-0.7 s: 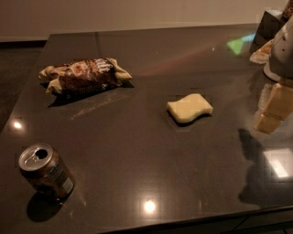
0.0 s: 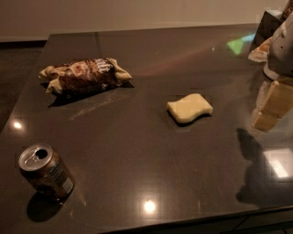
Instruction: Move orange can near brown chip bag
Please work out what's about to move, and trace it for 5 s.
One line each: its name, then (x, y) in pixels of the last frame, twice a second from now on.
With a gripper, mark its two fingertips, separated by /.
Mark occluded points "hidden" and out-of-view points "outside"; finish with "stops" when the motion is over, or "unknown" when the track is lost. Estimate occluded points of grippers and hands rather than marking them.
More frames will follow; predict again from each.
orange soda can: (47, 172) (47, 172) (47, 172) (47, 172) (47, 172) (47, 172) (47, 172) (47, 171) (46, 168) (65, 141) (94, 101)
robot gripper: (258, 128)/(250, 57) (223, 129)/(217, 53) (189, 130)/(184, 49) (148, 142)/(143, 56) (108, 169)/(103, 80) (80, 189)/(77, 99) (59, 203)/(59, 113) (46, 204)/(49, 126) (40, 184)/(44, 146) (59, 156)/(64, 121) (89, 109)/(96, 83)

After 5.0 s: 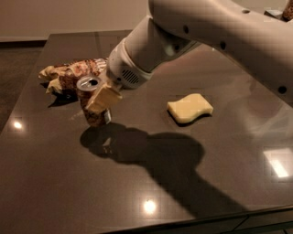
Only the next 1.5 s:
orange soda can: (94, 101) (105, 89) (109, 81) (107, 81)
robot gripper: (89, 109)/(96, 83) (99, 95)/(107, 71) (103, 86)/(111, 65) (100, 86)/(110, 65)

